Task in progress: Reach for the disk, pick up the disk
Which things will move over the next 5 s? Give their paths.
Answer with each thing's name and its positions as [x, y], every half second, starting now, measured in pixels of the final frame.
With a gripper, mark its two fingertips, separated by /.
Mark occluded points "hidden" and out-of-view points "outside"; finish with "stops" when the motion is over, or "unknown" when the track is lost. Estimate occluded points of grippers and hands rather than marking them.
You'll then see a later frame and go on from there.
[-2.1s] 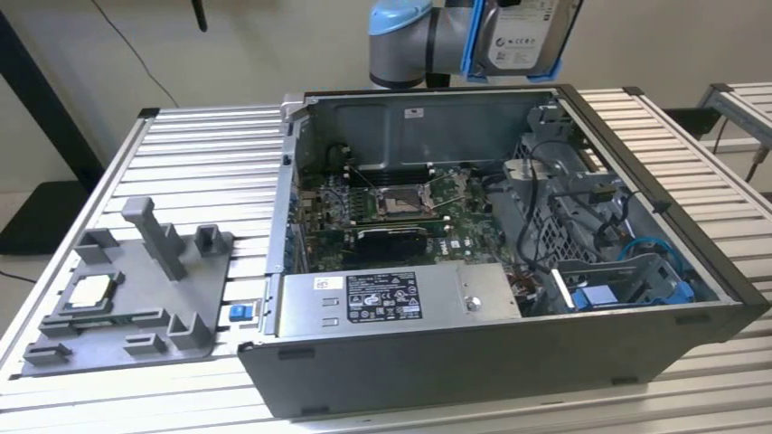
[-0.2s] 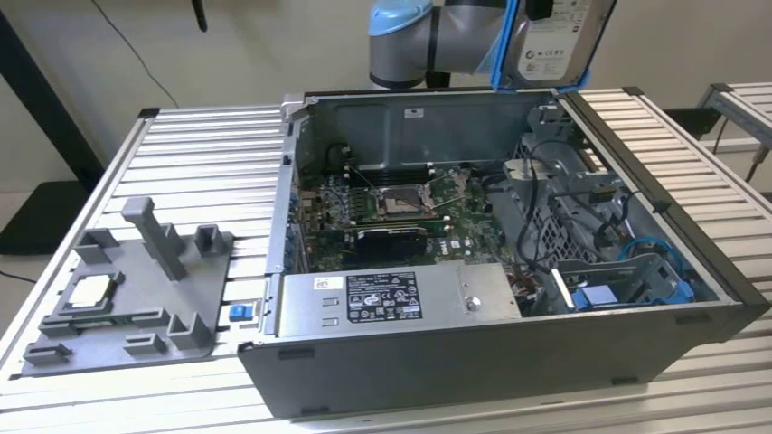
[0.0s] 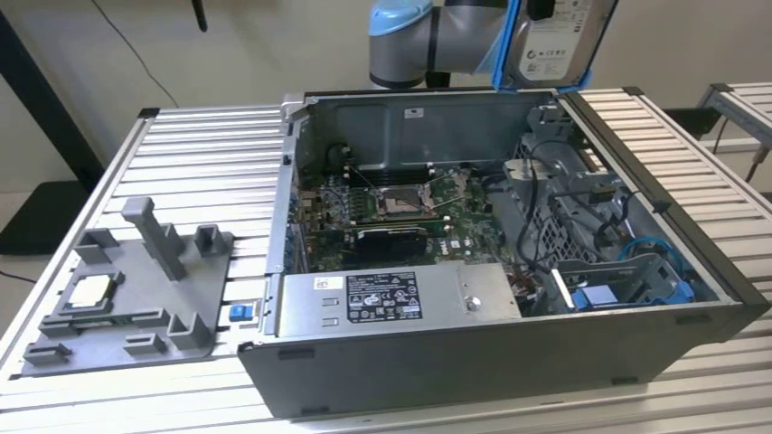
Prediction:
hard disk in blue caddy: [557, 33] [557, 33] [558, 33] [560, 33] [563, 35] [565, 38] [569, 41] [573, 44] [577, 46] [582, 50] [587, 53]
gripper: [533, 19]/[533, 19] [533, 19]/[533, 19] [533, 19]/[533, 19] [534, 20]/[534, 20] [537, 22]/[537, 22] [540, 25]/[540, 25] [543, 28]/[543, 28] [547, 31]/[547, 31] [552, 34]/[552, 34] [556, 37]/[556, 37] [560, 40]/[560, 40]

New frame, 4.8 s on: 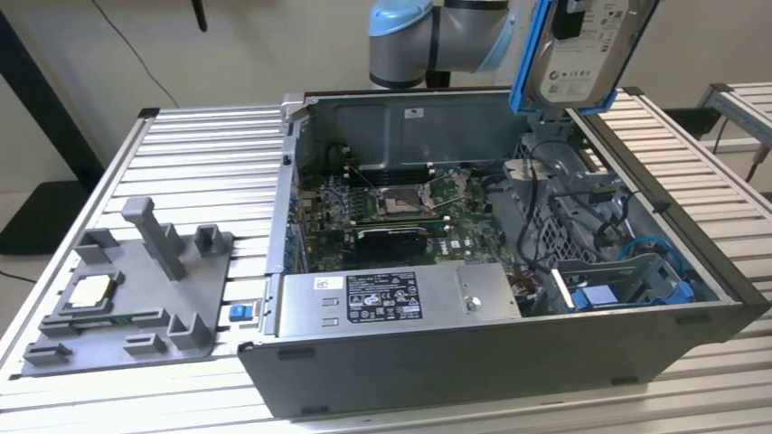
hard disk in blue caddy: [585, 52] [590, 56] [596, 59] [601, 63] [607, 66] [615, 71] [623, 76] [632, 82] [640, 87] [649, 93] [655, 97]
gripper: [559, 39]/[559, 39] [563, 42]/[563, 42] [567, 45]/[567, 45] [572, 48]/[572, 48] [578, 52]/[578, 52] [586, 56]/[586, 56] [595, 62]/[595, 62] [603, 68]/[603, 68] [611, 73]/[611, 73] [617, 79]/[617, 79] [624, 85]/[624, 85]

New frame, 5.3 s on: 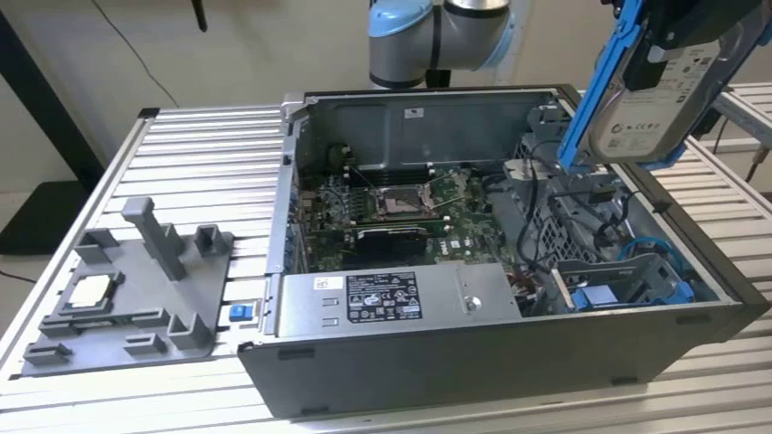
hard disk in blue caddy: [659, 100] [667, 107] [674, 115] [680, 121] [684, 127] [682, 133] [680, 143] [677, 156] [679, 171] [681, 187] [683, 202]
gripper: [628, 89]/[628, 89] [635, 95]/[635, 95] [642, 102]/[642, 102] [647, 108]/[647, 108] [649, 114]/[649, 114] [648, 121]/[648, 121] [644, 132]/[644, 132] [642, 145]/[642, 145] [644, 158]/[644, 158] [649, 174]/[649, 174] [652, 193]/[652, 193]

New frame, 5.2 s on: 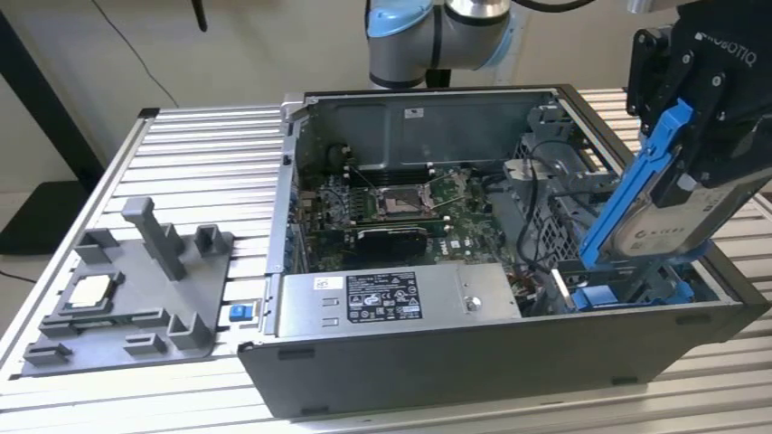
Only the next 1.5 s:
hard disk in blue caddy: [684, 209] [681, 221] [676, 231] [668, 239]
gripper: [652, 199]/[652, 199] [651, 213]/[651, 213] [647, 224]/[647, 224] [639, 229]/[639, 229]

